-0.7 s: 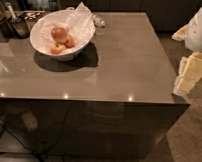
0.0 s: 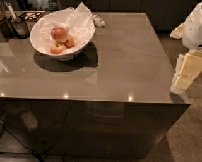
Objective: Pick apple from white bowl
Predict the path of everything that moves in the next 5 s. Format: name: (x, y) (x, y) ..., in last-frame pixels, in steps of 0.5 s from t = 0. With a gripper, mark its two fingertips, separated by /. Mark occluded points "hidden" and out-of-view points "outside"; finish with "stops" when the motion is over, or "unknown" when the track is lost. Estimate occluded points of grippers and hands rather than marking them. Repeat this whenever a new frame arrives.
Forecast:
robot gripper: (177, 91)/(171, 35) (165, 79)/(160, 24) (154, 67)/(148, 12) (145, 57)/(140, 2) (138, 51)/(134, 0) (125, 41)/(123, 0) (114, 33)/(113, 0) (99, 27)/(99, 0) (85, 22)/(86, 0) (76, 21)/(77, 0) (67, 23)/(68, 1)

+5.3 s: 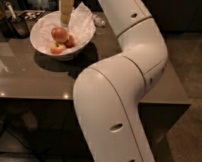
robot gripper: (64, 26)/(65, 2) (65, 30)/(65, 6) (65, 35)/(65, 11) (64, 38)/(64, 15) (63, 41)/(63, 18) (63, 44)/(62, 21) (63, 47)/(62, 23) (64, 48)/(63, 25) (63, 47)/(63, 28) (62, 44)/(63, 29) (62, 43)/(62, 29)

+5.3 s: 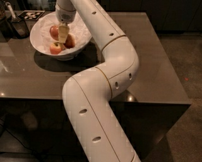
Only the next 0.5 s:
large red apple: (58, 33) (54, 24)
robot gripper: (62, 42)/(62, 29) (59, 34)/(59, 21)

